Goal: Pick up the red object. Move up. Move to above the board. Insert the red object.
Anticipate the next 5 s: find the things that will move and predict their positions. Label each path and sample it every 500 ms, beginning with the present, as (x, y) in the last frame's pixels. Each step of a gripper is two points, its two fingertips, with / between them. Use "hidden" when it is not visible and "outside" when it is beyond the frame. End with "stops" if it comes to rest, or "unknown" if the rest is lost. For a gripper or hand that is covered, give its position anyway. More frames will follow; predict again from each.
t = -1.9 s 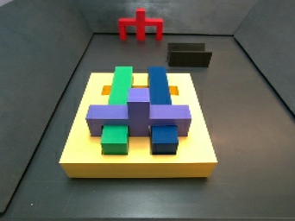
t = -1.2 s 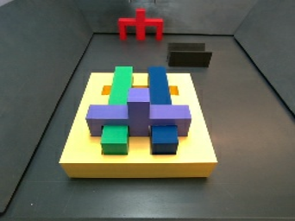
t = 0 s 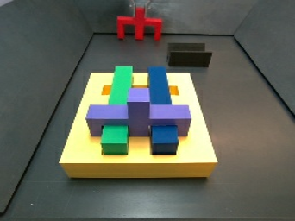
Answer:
red three-pronged piece: (140, 24) (139, 24) (139, 24) (140, 21) (140, 8) hidden hidden hidden (143, 0) (147, 1) (153, 3)

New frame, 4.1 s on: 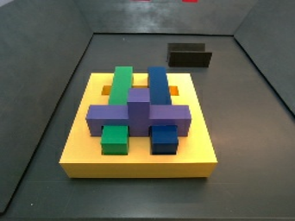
red three-pronged piece: (143, 0) (148, 2) (154, 4) (143, 34) (140, 50) (140, 53) (142, 54) (145, 52) (142, 53) stops
robot gripper: outside outside outside (130, 21)/(156, 19) (127, 40)/(151, 38) (128, 44)/(152, 42) (129, 45)/(153, 44) (132, 43)/(156, 42) (129, 44)/(153, 42) (128, 44)/(152, 43) (128, 45)/(151, 44)

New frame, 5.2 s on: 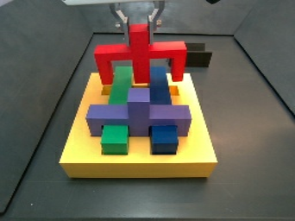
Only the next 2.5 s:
red three-pronged piece: (141, 54) (138, 58) (137, 63) (139, 68) (140, 70) (138, 71)
robot gripper: (128, 46)/(151, 44) (126, 50)/(149, 48) (125, 54)/(147, 53) (127, 60)/(149, 60) (129, 62)/(150, 62) (126, 63)/(147, 62)

